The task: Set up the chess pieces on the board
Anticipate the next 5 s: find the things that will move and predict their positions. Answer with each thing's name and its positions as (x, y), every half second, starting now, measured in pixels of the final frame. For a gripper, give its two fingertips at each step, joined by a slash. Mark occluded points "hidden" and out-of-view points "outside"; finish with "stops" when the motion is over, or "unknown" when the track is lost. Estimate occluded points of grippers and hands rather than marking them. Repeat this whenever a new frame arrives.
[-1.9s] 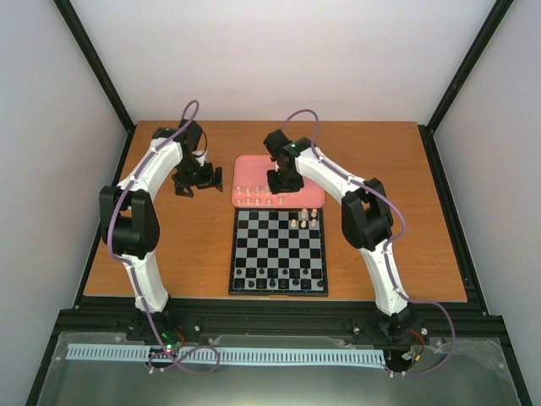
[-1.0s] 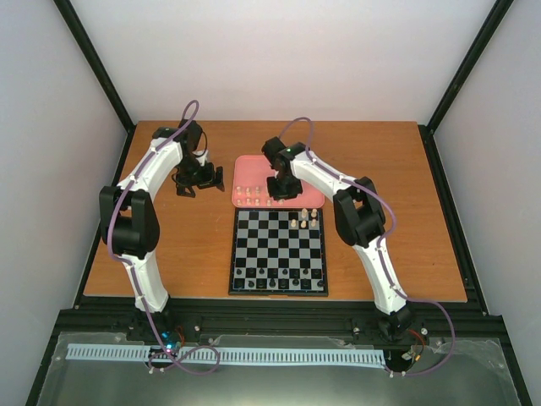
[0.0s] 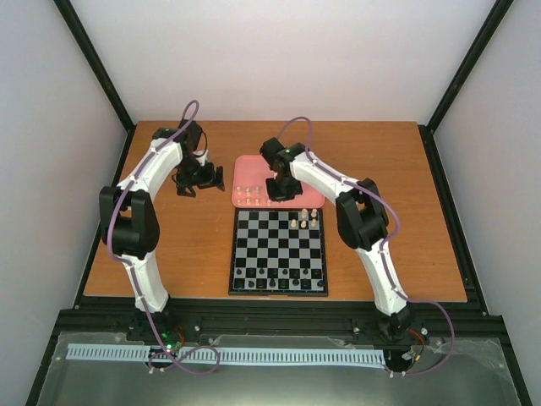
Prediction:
robot's right gripper: (279, 200)/(282, 200) (283, 220)/(285, 219) (281, 222)/(284, 221) (281, 224)/(284, 223) (277, 224)/(287, 221) (267, 203)/(278, 201) (264, 205)/(274, 202) (266, 202)/(275, 200) (268, 203)/(273, 202) (271, 200)/(273, 200) (271, 211)/(274, 210)

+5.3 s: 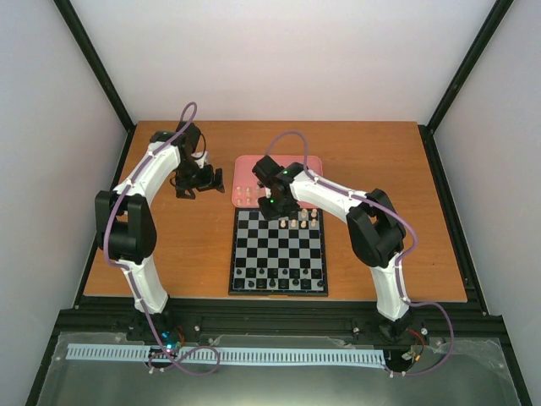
robot's right gripper: (271, 217)/(273, 216) (270, 222)/(272, 221) (272, 225)/(274, 224) (269, 223)/(275, 221) (262, 215)/(274, 211) (255, 204)/(267, 201) (255, 204)/(266, 201) (256, 203)/(263, 201) (258, 201)/(260, 200) (263, 202)/(265, 201) (260, 214)/(262, 213)

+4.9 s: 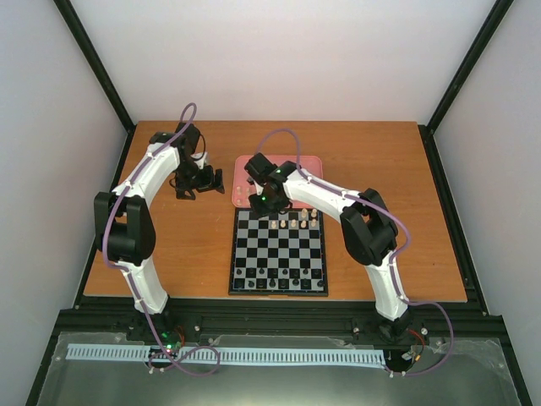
robot's right gripper: (260, 213)/(262, 212) (261, 219)/(263, 219) (260, 222)/(262, 222) (258, 223)/(264, 221) (257, 223)/(266, 220) (255, 218)/(266, 213) (239, 193)/(251, 189) (243, 201)/(253, 198) (247, 203)/(256, 200) (245, 202)/(253, 199) (247, 202)/(249, 201)

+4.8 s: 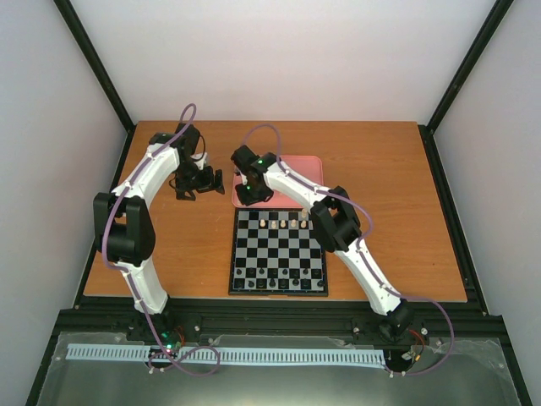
robot's right gripper: (246, 203)/(251, 201) (248, 201)/(251, 200) (252, 200)/(255, 199) (253, 220)/(255, 219) (250, 221)/(253, 220) (250, 223)/(256, 220) (245, 216)/(256, 211) (234, 205)/(245, 200) (234, 203)/(244, 199) (238, 203)/(244, 200) (239, 202)/(241, 201)

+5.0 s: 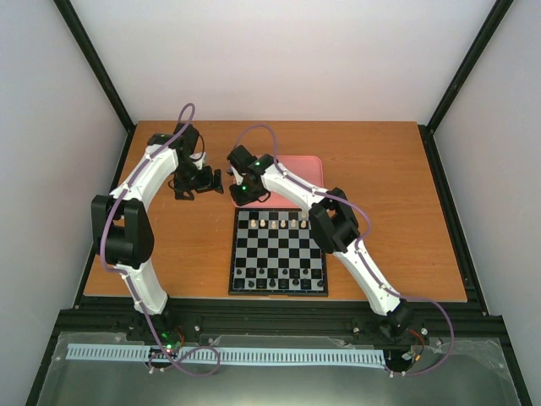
robot's right gripper: (239, 202)/(241, 201) (241, 199)/(243, 198) (239, 216)/(242, 215) (240, 219)/(242, 218) (242, 224)/(244, 223) (240, 225)/(244, 223) (238, 225)/(246, 221) (238, 217)/(247, 212) (261, 187)/(274, 182) (287, 187)/(300, 184) (289, 194)/(301, 191)

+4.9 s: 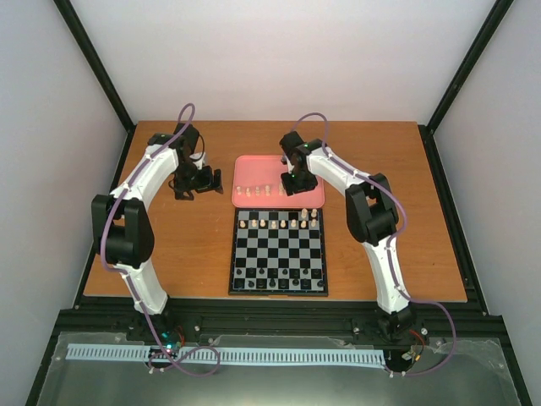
white bishop: hidden hidden (297, 191) (293, 205) (291, 214) stops
robot's right gripper: (289, 194)/(301, 191) (290, 191)/(298, 189) (295, 190)/(298, 189) (289, 199)/(292, 198) (289, 211)/(293, 210) (290, 210)/(293, 209) (291, 210)/(295, 209) (291, 210)/(294, 209) (290, 211)/(294, 210) (287, 212)/(296, 209) (282, 192)/(295, 189)

